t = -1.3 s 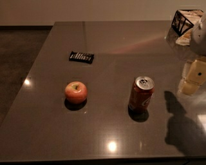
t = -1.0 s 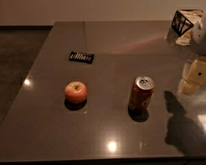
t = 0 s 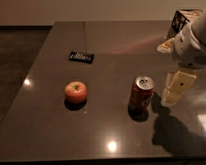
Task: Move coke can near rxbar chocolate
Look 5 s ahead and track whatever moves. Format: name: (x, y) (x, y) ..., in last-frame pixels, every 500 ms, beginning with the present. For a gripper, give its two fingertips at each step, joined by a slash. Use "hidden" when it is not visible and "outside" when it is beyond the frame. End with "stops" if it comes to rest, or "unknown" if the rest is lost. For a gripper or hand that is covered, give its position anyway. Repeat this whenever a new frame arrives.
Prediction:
red coke can: (141, 95) (141, 95) (141, 95) (137, 90) (133, 84) (128, 72) (125, 60) (118, 55) (109, 52) (103, 50) (101, 51)
robot gripper: (165, 104)/(158, 49) (156, 108)/(150, 57) (148, 108)/(143, 66) (142, 99)/(139, 68) (136, 91)/(135, 69) (131, 77)/(130, 58) (126, 63)/(127, 47) (118, 58)/(120, 43) (109, 54)/(112, 40) (103, 53)/(105, 39) (100, 53)/(103, 39)

